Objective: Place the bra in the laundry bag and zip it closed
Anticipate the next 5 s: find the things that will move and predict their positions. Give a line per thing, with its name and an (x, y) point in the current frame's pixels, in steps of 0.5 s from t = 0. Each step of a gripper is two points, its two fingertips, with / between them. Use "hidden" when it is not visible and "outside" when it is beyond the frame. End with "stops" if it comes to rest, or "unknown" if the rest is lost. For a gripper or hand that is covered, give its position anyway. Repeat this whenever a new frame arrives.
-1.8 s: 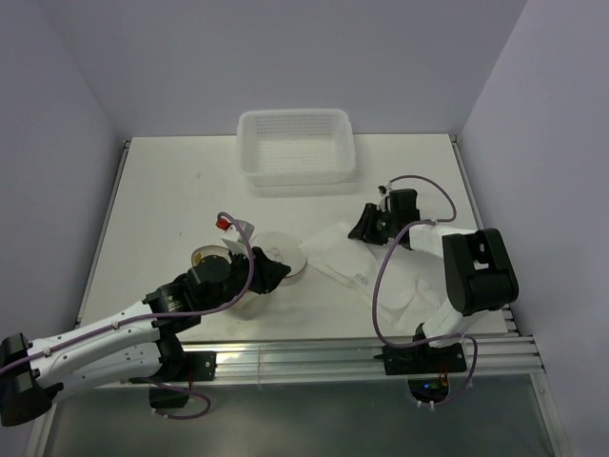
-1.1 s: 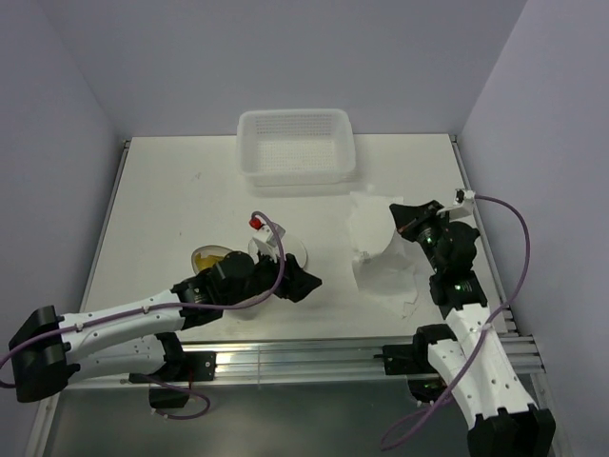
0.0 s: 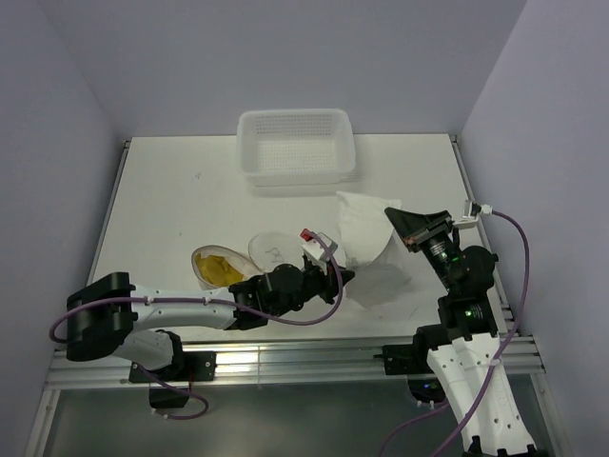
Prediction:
white bra: (371, 244) (359, 262) (342, 282) (330, 292) (327, 294) (318, 280) (295, 253) (254, 247) (227, 241) (222, 238) (230, 254)
robot's left gripper: (353, 272)/(353, 272) (340, 266)/(340, 266) (320, 277)/(320, 277) (314, 280)/(314, 280) (309, 280)/(309, 280) (292, 247)/(302, 258) (196, 239)/(215, 234) (186, 276)/(200, 266) (197, 274)/(203, 270) (205, 271)/(205, 271) (208, 268)/(208, 268)
robot's right gripper: (387, 208)/(387, 208) (379, 216)/(381, 218) (358, 218)/(370, 204) (331, 286)/(326, 248) (319, 296)/(312, 262) (314, 269)/(314, 268) (297, 236)/(297, 235) (242, 223)/(242, 222) (220, 219)/(220, 218) (212, 213)/(212, 212) (222, 226)/(223, 225)

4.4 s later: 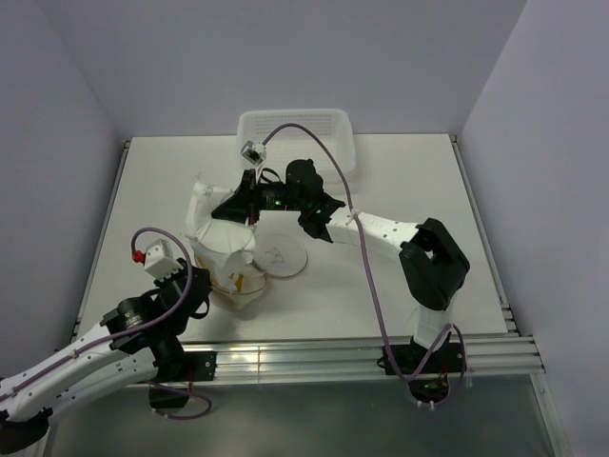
white bra: (220, 233) (228, 250) (236, 266) (240, 274) (243, 273) (241, 265) (247, 266) (253, 267) (261, 264) (265, 262) (266, 262)
round mesh laundry bag: (247, 269) (249, 273) (251, 276) (252, 281) (252, 284) (252, 273) (255, 267) (259, 261) (265, 265) (268, 265) (270, 263)
robot's left gripper: (202, 273)/(206, 270) (207, 270)/(207, 270) (208, 262)/(208, 262) (216, 254)/(216, 254) (236, 270)/(236, 270) (242, 272)/(242, 272) stops
robot's right gripper: (212, 214)/(212, 213) (214, 213)/(215, 212) (231, 257)/(232, 256) (231, 279)/(231, 279) (231, 268)/(232, 267) (232, 254)/(233, 254) (233, 248)/(257, 252) (246, 248)/(275, 246) (266, 243)/(293, 240) (326, 248)/(337, 248) (326, 248)/(326, 248)

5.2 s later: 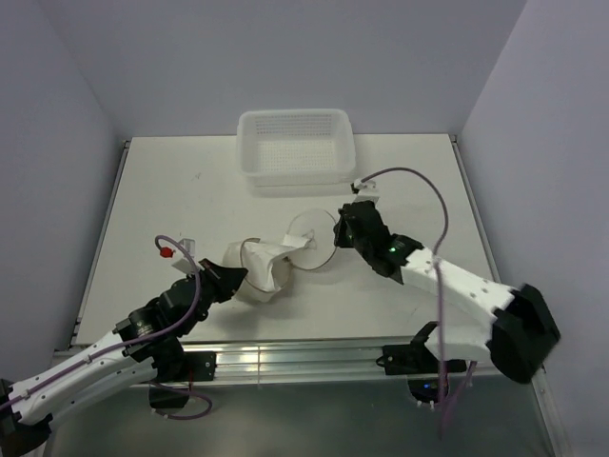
white bra: (268, 260) (272, 248) (276, 236) (273, 244) (271, 252) (269, 255) hidden (267, 258) (267, 257) (268, 255) (272, 254)
round mesh laundry bag: (274, 259) (279, 251) (283, 243) (279, 251) (278, 255) (278, 251) stops
robot's left gripper: (245, 269)/(245, 269) (244, 256)/(244, 256) (244, 243)/(244, 243) (224, 255)/(236, 252) (279, 242)/(285, 242) (284, 257)/(284, 257) (272, 261)/(272, 261) (261, 236)/(279, 236) (223, 256)/(239, 253) (236, 257)/(236, 257) (251, 247)/(251, 247)
robot's right gripper: (335, 228)/(335, 228) (329, 210)/(329, 210) (333, 192)/(333, 192) (317, 218)/(317, 218) (315, 213)/(315, 213) (319, 209)/(319, 209) (323, 208)/(323, 208) (318, 210)/(318, 210) (326, 212)/(326, 212) (329, 214)/(329, 214) (296, 213)/(301, 211)

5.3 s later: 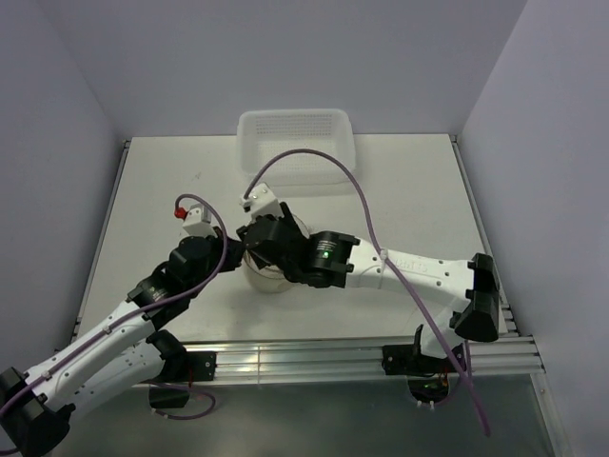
round mesh laundry bag: (276, 254) (279, 250) (283, 248) (287, 246) stops
robot's left gripper: (244, 243)/(244, 243) (248, 240)/(248, 240) (254, 233)/(254, 233) (257, 229)/(257, 229) (242, 222)/(251, 221) (305, 285)/(309, 285) (309, 276)/(316, 276) (313, 273)/(322, 273) (320, 270)/(320, 270) (295, 270)/(295, 270) (282, 264)/(282, 264)
robot's right gripper: (257, 242)/(281, 228) (315, 228)/(338, 227) (304, 221)/(321, 228) (317, 231)/(318, 231) (318, 232)/(318, 233) (318, 234)/(319, 234) (318, 233)/(319, 234) (318, 233)/(319, 234) (318, 234)/(319, 234) (324, 225)/(325, 225) (300, 216)/(323, 219)

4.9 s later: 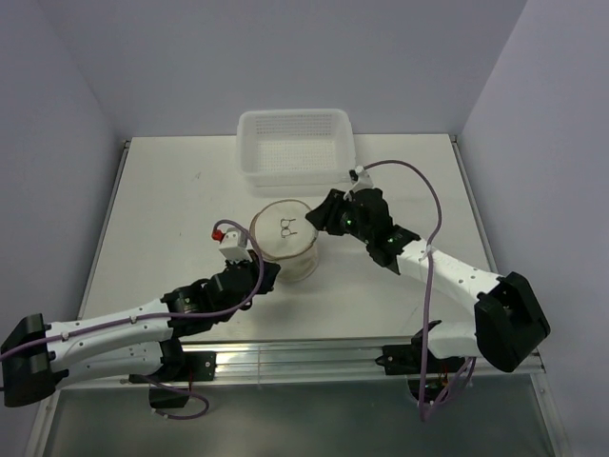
round mesh laundry bag: (285, 240) (303, 260) (296, 257) (284, 254) (286, 253) (284, 254) (286, 249) (284, 255) (291, 256) stops
robot's left gripper: (278, 265)/(278, 265) (299, 263)/(299, 263) (293, 261)/(293, 261) (300, 269)/(300, 269) (305, 267)/(305, 267) (306, 268)/(306, 268) (273, 272)/(273, 272) (272, 277)/(272, 277) (297, 277)/(297, 277) (305, 282)/(305, 282) (280, 282)/(280, 282)
robot's right gripper: (306, 215)/(318, 217) (308, 257)/(327, 259) (308, 233)/(324, 234) (299, 221)/(324, 219) (308, 252)/(325, 253) (310, 248)/(310, 248) (321, 225)/(321, 225) (305, 202)/(315, 202) (308, 275)/(325, 272) (306, 270)/(318, 271) (320, 246)/(320, 246)

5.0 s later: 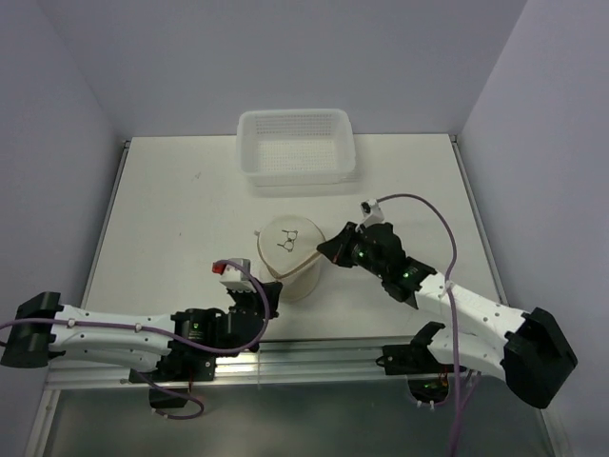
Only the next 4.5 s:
round mesh laundry bag: (290, 257) (267, 253) (275, 270) (273, 261) (271, 251) (263, 241) (261, 261) (264, 262) (268, 255) (269, 257)
robot's left gripper: (280, 282)/(280, 282) (275, 280)/(275, 280) (293, 275)/(293, 275) (299, 277)/(299, 277) (281, 264)/(281, 264) (260, 268)/(260, 268) (283, 266)/(283, 266) (289, 271)/(289, 271) (275, 269)/(275, 269) (252, 270)/(278, 271)
robot's right gripper: (320, 246)/(320, 246) (293, 215)/(305, 214) (304, 254)/(325, 254) (303, 255)/(303, 255) (309, 222)/(309, 222) (281, 208)/(293, 205) (293, 255)/(313, 249) (287, 249)/(299, 249) (288, 232)/(288, 232) (284, 230)/(296, 228)

